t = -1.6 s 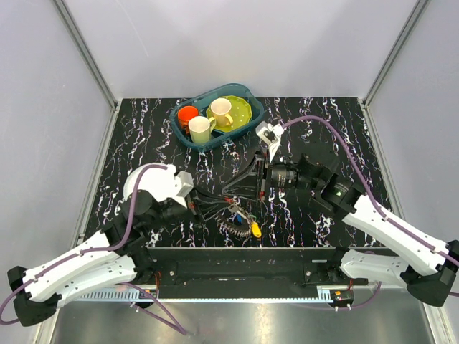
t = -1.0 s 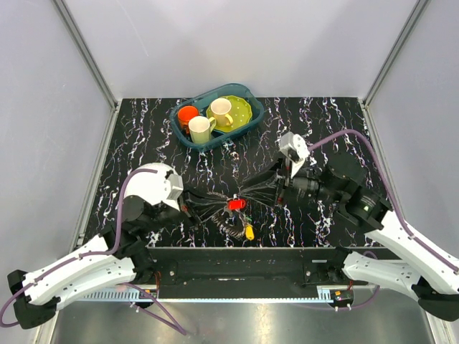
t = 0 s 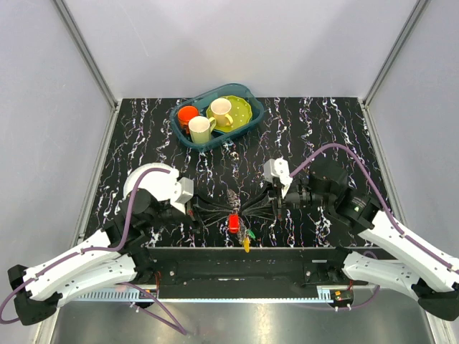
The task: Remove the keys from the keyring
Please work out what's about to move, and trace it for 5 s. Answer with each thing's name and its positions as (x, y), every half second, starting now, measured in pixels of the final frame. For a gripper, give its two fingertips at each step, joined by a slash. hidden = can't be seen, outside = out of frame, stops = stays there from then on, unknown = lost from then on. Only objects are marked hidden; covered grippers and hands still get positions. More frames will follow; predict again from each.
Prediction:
large metal keyring with colour-tagged keys: (238, 220) (238, 221) (238, 221) (237, 222) (237, 222) (239, 221) (242, 216) (242, 208) stops
left gripper: (234, 209)/(233, 212) (234, 209)/(233, 212) (234, 209)/(233, 212) (233, 208)/(233, 211) (232, 208)/(231, 211) (229, 205)/(229, 211) (223, 194)/(225, 213) (231, 195)/(234, 216) (238, 191)/(240, 213) (240, 189)/(243, 209) (237, 195)/(240, 204)
right gripper: (240, 211)/(241, 214) (239, 212)/(241, 214) (239, 212)/(240, 215) (238, 212)/(239, 216) (238, 209)/(239, 214) (238, 207)/(239, 212) (244, 203)/(245, 206) (245, 194)/(245, 198) stops

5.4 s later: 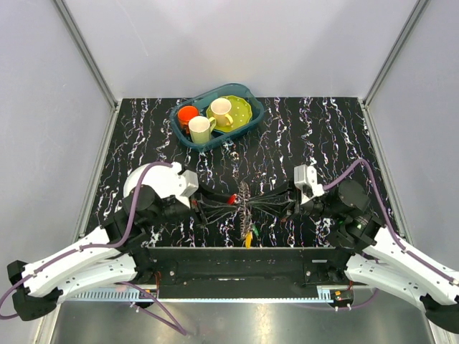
large metal keyring with colour-tagged keys: (245, 214) (241, 219) (240, 220) (238, 222) (237, 222) (232, 224) (227, 226) (223, 227) (226, 226) (228, 231) (232, 226)
left gripper: (235, 199)/(237, 206) (232, 203)/(234, 209) (233, 202)/(233, 206) (232, 199)/(231, 203) (230, 196)/(229, 201) (234, 196)/(233, 200) (237, 196)/(236, 200) (241, 196)/(240, 200) (247, 196)/(246, 199) (248, 197)/(242, 201) (207, 163)/(220, 187)
right gripper: (246, 200)/(247, 204) (242, 207)/(242, 211) (240, 211)/(241, 214) (239, 214)/(240, 216) (238, 215)/(239, 218) (235, 214)/(236, 218) (232, 214)/(232, 217) (229, 213)/(229, 217) (228, 211)/(228, 215) (232, 214)/(232, 217) (240, 213)/(240, 217)

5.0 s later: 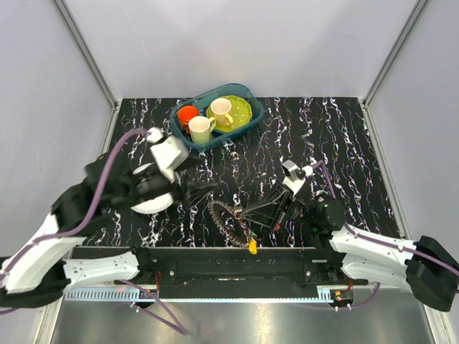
large metal keyring with colour-tagged keys: (232, 225) (237, 231) (241, 234) (243, 234) (243, 234) (242, 236) (241, 236) (235, 233) stops
left gripper: (203, 159)/(217, 186) (215, 184)/(223, 206) (226, 191)/(230, 213) (234, 196)/(234, 218) (236, 196)/(237, 218) (238, 193)/(239, 216) (238, 190)/(239, 213) (223, 193)/(225, 217) (225, 198)/(226, 218) (228, 202)/(227, 218) (228, 204)/(227, 217)
right gripper: (240, 213)/(241, 216) (243, 216)/(243, 220) (243, 218)/(243, 221) (243, 218)/(243, 221) (241, 218)/(242, 222) (240, 218)/(241, 222) (239, 218)/(240, 222) (234, 218)/(235, 222) stops

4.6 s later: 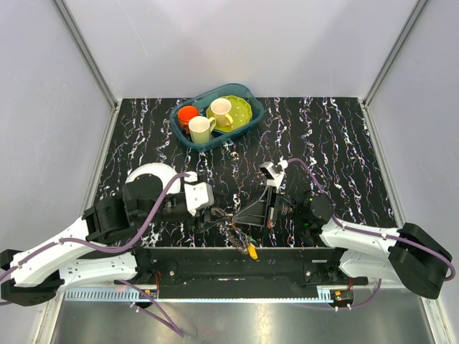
large metal keyring with colour-tagged keys: (235, 232) (232, 233) (230, 234) (229, 234) (229, 232) (228, 227) (221, 217) (221, 215) (228, 221) (229, 222) (231, 223)
left gripper: (228, 203)/(227, 218) (228, 205)/(227, 217) (227, 206)/(226, 216) (227, 208)/(226, 214) (226, 206)/(226, 211) (225, 201)/(225, 206) (217, 188)/(215, 194) (185, 177)/(191, 193) (223, 194)/(224, 206) (225, 196)/(226, 207) (227, 197)/(227, 208)
right gripper: (232, 217)/(233, 221) (232, 217)/(232, 221) (231, 217)/(232, 221) (231, 217)/(231, 220) (230, 215)/(230, 218) (227, 211)/(227, 215) (218, 201)/(219, 204) (221, 197)/(222, 201) (225, 198)/(225, 202) (226, 199)/(227, 203) (228, 200)/(229, 204)

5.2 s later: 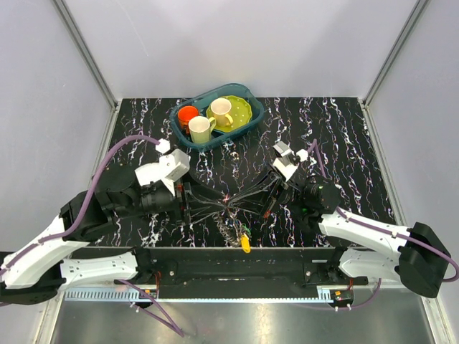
large metal keyring with colour-tagged keys: (232, 223) (231, 222) (232, 223) (231, 223) (230, 223) (228, 222) (228, 222) (230, 219) (228, 213) (227, 209) (228, 209)
left gripper: (225, 197)/(226, 207) (223, 196)/(224, 207) (225, 201)/(226, 206) (228, 203)/(227, 207) (229, 205)/(228, 209) (228, 207)/(228, 210) (228, 208)/(227, 211) (228, 203)/(227, 206) (228, 195)/(227, 198) (226, 193)/(226, 196) (228, 190)/(228, 192)
right gripper: (228, 201)/(229, 204) (228, 201)/(229, 204) (228, 201)/(229, 205) (234, 205)/(235, 212) (235, 206)/(237, 217) (233, 204)/(235, 219) (231, 203)/(234, 219) (234, 200)/(235, 210) (240, 198)/(240, 202) (238, 203)/(239, 206) (236, 205)/(237, 208)

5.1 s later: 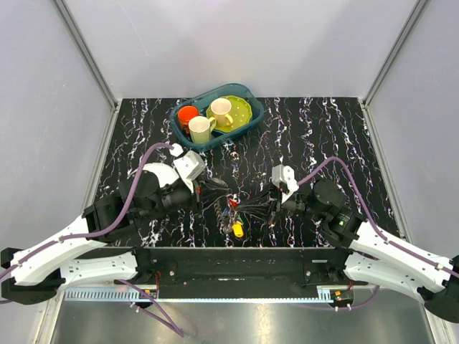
large metal keyring with colour-tagged keys: (228, 209) (232, 206) (239, 212) (238, 216) (238, 216) (240, 217) (243, 222) (241, 224) (243, 225) (248, 229) (245, 237)
left gripper: (229, 188)/(229, 191) (234, 186)/(233, 189) (236, 194)/(235, 197) (237, 198)/(237, 202) (237, 199)/(237, 203) (238, 201)/(237, 204) (239, 206)/(239, 209) (240, 206)/(239, 210) (234, 196)/(236, 212) (233, 199)/(235, 221) (242, 210)/(243, 226)
right gripper: (236, 205)/(237, 208) (245, 204)/(244, 212) (240, 198)/(241, 205) (242, 197)/(243, 204) (241, 201)/(242, 207) (242, 203)/(243, 209) (241, 205)/(243, 210) (242, 208)/(243, 212) (246, 213)/(247, 216) (253, 218)/(254, 220) (248, 223)/(250, 225)

